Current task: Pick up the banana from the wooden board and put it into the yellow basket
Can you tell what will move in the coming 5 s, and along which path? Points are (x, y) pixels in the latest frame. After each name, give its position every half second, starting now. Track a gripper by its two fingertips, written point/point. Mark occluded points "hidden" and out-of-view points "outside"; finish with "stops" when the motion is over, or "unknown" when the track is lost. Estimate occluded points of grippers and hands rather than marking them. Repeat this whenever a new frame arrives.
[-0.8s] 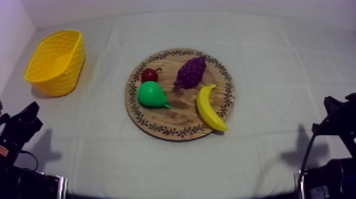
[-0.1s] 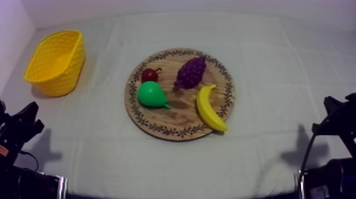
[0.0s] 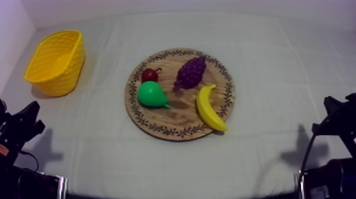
robot's left gripper: (38, 105)/(38, 105) (38, 81)/(38, 81) (36, 25)/(36, 25) (99, 18)/(99, 18) (150, 74)/(150, 74) (159, 103)/(159, 103) (146, 104)/(172, 102) (150, 102)/(180, 98) (163, 103)/(191, 103) (177, 108)/(204, 111) (190, 103)/(216, 105)

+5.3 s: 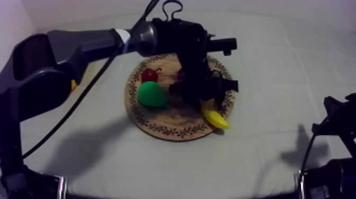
yellow banana: (211, 108) (209, 102) (182, 68) (104, 29) (55, 36) (49, 49) (54, 57) (58, 65) (60, 68) stops
robot's left gripper: (195, 105)/(217, 106) (192, 107)/(207, 109) (176, 63)/(193, 63) (86, 30)/(100, 26) (39, 44)/(51, 39) (45, 65)/(57, 61) (52, 69)/(65, 64) (60, 56)/(62, 56) (42, 33)/(42, 33) (13, 61)/(13, 61) (35, 106)/(35, 106)

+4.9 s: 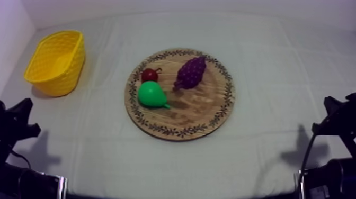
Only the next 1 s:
robot's left gripper: (31, 102)/(31, 102) (40, 106)/(40, 106) (40, 106)/(40, 106)

